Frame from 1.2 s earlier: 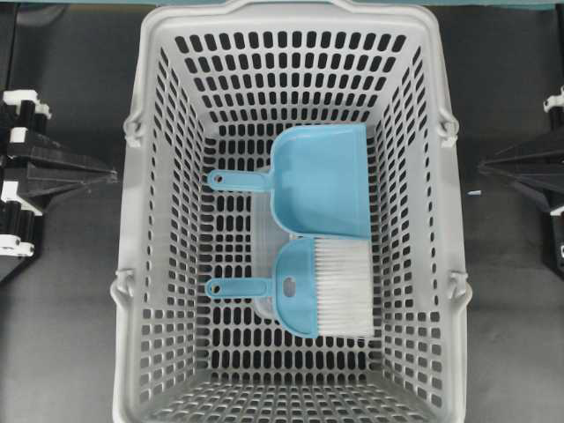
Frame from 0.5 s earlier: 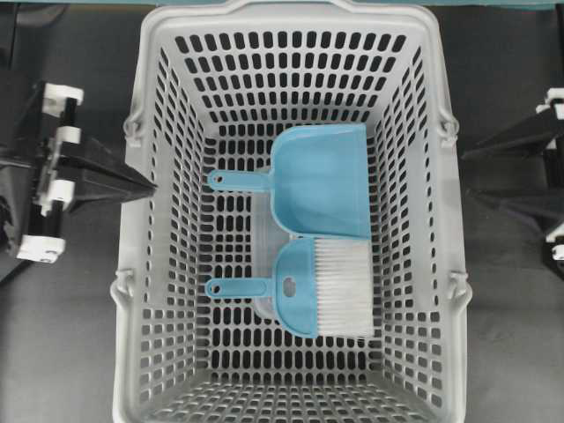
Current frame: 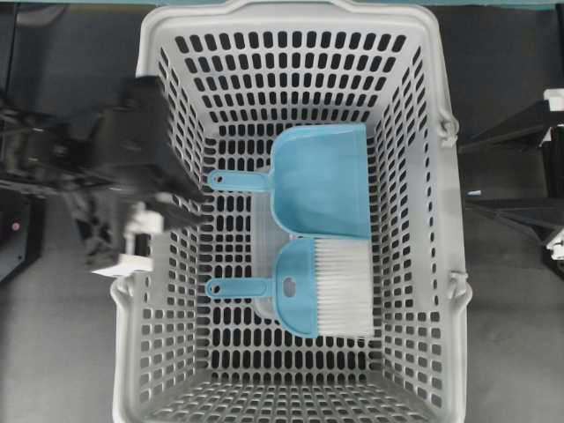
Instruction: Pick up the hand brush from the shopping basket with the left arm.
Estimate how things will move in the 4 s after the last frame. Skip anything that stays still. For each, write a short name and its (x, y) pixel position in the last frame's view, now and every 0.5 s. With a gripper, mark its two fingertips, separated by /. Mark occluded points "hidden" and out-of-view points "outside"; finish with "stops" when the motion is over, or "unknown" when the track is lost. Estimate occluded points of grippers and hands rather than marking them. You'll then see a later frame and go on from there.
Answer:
blue hand brush with white bristles: (301, 287) (301, 287) (301, 287) (301, 287) (301, 287) (304, 262) (306, 236) (308, 210) (308, 207)
robot's left gripper: (210, 199)/(209, 229) (244, 229)/(239, 298) (246, 261)/(244, 325) (243, 266)/(240, 326) (245, 278)/(244, 313) (250, 287)/(249, 308) (254, 275)/(252, 300) (238, 214)/(237, 242) (238, 211)/(237, 238)

